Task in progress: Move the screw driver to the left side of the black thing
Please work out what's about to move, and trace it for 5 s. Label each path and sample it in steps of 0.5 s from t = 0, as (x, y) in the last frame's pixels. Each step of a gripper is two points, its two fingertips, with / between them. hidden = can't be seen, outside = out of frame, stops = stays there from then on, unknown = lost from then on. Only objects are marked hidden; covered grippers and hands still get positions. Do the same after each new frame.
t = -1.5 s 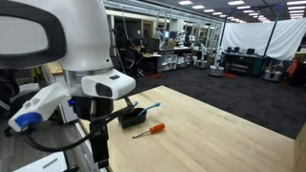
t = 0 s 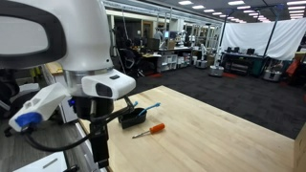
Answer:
gripper: (106, 165)/(103, 140) (121, 147)/(116, 128) (132, 129)/(126, 116) (135, 121)/(129, 110) (136, 120)/(130, 110) (143, 121)/(134, 112) (149, 124)/(141, 115) (153, 126)/(144, 118) (155, 132)/(147, 123) (155, 132)/(151, 127) (154, 130)/(152, 127)

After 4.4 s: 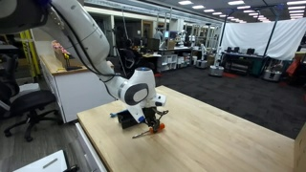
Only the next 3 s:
orange-handled screwdriver: (150, 131) (149, 129) (147, 123) (139, 109) (125, 102) (120, 106) (123, 113)
gripper: (155, 132)/(150, 126) (154, 131)/(152, 128) (152, 124)/(149, 121) (144, 110)/(142, 108) (128, 98)/(125, 97) (123, 105)/(120, 103) (127, 111)/(124, 110)

